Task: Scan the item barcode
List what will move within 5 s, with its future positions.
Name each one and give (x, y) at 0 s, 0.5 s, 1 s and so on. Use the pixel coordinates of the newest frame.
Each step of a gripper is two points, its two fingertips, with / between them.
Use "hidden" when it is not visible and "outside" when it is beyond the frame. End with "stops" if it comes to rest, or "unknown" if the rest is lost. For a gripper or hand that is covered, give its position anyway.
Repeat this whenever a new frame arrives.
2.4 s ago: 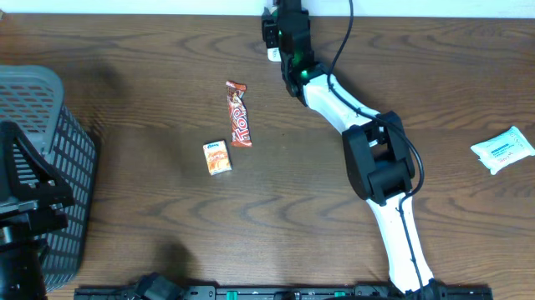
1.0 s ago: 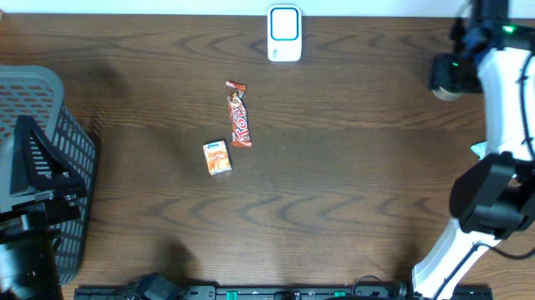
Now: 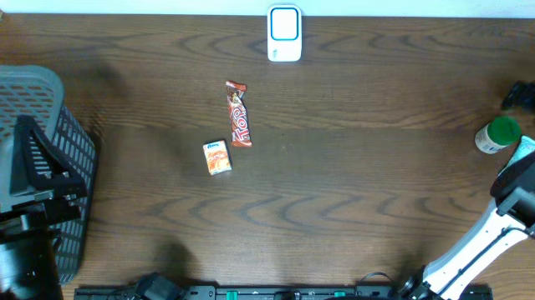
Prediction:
red candy bar: (238, 114) (238, 114) (238, 114) (238, 114) (238, 114) (275, 118) (353, 123) hidden hidden (356, 157) (356, 157)
robot's right gripper: (506, 107)/outside (422, 28)/(457, 46) (227, 86)/(262, 78) (219, 88)/(251, 84) (225, 91)/(243, 88) (261, 99)/(261, 99) (392, 86)/(392, 86) (380, 122)/(380, 122) (354, 128)/(356, 126) (298, 173)/(320, 148) (321, 205)/(343, 181)

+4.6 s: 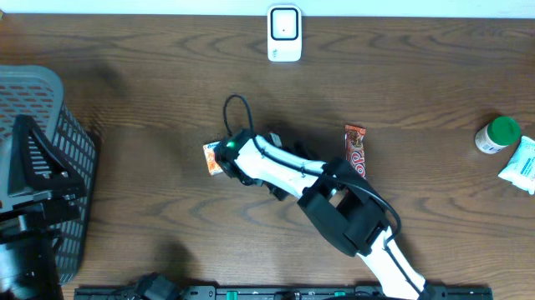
red candy bar: (356, 157) (356, 157) (366, 156) (371, 158) (303, 183) (298, 182) (298, 182) (297, 186) (331, 168) (342, 159) (323, 169)
robot's right gripper: (298, 184)/(319, 160) (328, 208)/(350, 182) (344, 178)/(364, 161) (364, 166)/(364, 166) (285, 181)/(285, 181) (271, 171)/(298, 160) (284, 153)/(306, 146) (284, 165)/(289, 164) (307, 152)/(307, 152) (356, 117)/(356, 117) (292, 155)/(306, 154)

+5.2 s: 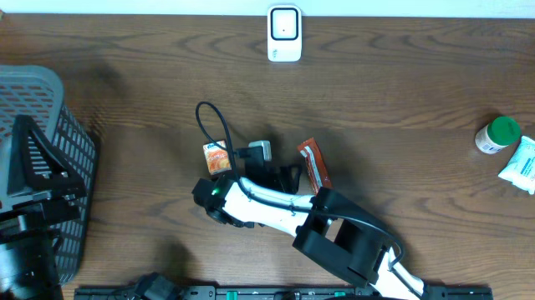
red candy bar: (317, 172) (317, 172) (317, 172) (317, 172) (315, 174) (309, 180) (305, 178) (325, 126) (320, 105) (323, 37) hidden
robot's left gripper: outside/(25, 119) outside/(25, 119) outside/(26, 118) outside/(29, 118) outside/(29, 118) outside/(29, 118) outside/(29, 118) outside/(29, 118) outside/(29, 118) outside/(42, 120) (22, 151)/(85, 138)
robot's right gripper: (278, 168)/(300, 165) (263, 156)/(303, 145) (302, 136)/(333, 133) (301, 159)/(323, 157) (302, 158)/(319, 157) (304, 176)/(304, 176) (302, 170)/(302, 170) (323, 121)/(323, 121) (325, 99)/(325, 99) (323, 31)/(323, 31) outside

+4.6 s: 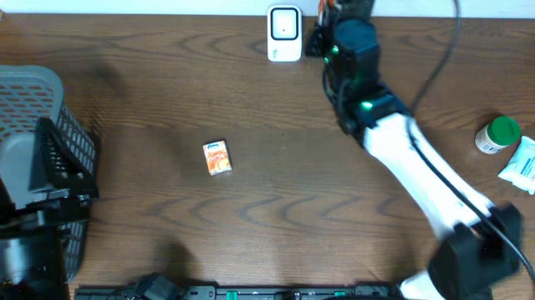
white bottle with green lid: (497, 135) (497, 135) (497, 135) (497, 135) (497, 135) (497, 135) hidden (510, 141) stops
red candy bar: (326, 7) hidden (288, 13) (281, 23) (299, 42) (401, 75) (473, 121) hidden hidden hidden (484, 136)
robot's left gripper: outside/(47, 121) (28, 156)/(92, 144) (33, 161)/(96, 151) (36, 164)/(99, 154) (36, 164)/(99, 154) (36, 164)/(99, 154) (36, 164)/(99, 154) (37, 165)/(100, 156) (40, 169)/(102, 161) (47, 184)/(107, 179) (47, 184)/(107, 179)
robot's right gripper: (325, 5)/(325, 5) outside (273, 3)/(273, 3) (267, 25)/(267, 25) (278, 36)/(278, 36) (423, 55)/(423, 55) (478, 112)/(478, 112) (430, 67)/(475, 71) (262, 112)/(293, 87) (238, 162)/(239, 122) (232, 166)/(224, 129)

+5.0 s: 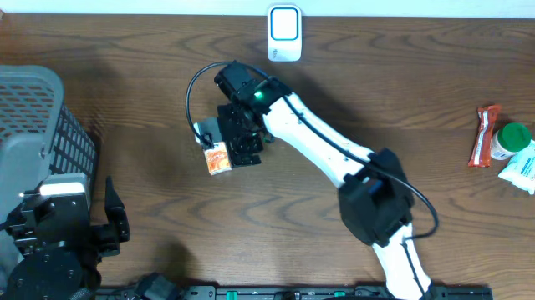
orange tissue pack: (217, 157) (217, 158) (213, 158) (227, 157) (227, 157) (227, 157) hidden (246, 144) stops
robot's right gripper: (232, 166)/(224, 129) (229, 176)/(220, 143) (226, 168)/(223, 149) (261, 171)/(261, 137) (223, 123)/(223, 123) (200, 163)/(200, 163) (242, 160)/(242, 160) (244, 167)/(266, 152) (209, 128)/(249, 114) (217, 126)/(255, 116) (224, 139)/(260, 132)

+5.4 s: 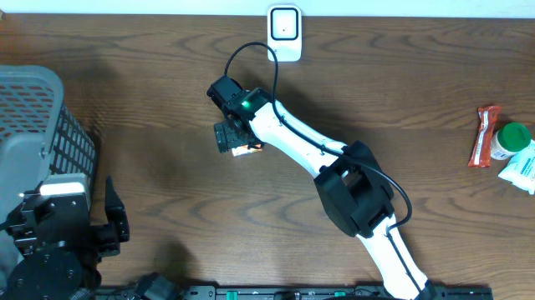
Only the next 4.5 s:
orange tissue pack: (246, 144) (246, 144) (247, 143) (248, 143) (251, 143) (263, 148) (283, 135) (286, 142) (287, 144) (288, 145)
robot's right gripper: (227, 142)/(263, 135) (227, 143)/(263, 136) (233, 140)/(263, 135) (232, 142)/(267, 136) (237, 142)/(266, 136) (250, 148)/(274, 144) (268, 135)/(294, 133) (268, 144)/(297, 145) (269, 133)/(307, 133) (273, 144)/(308, 145)

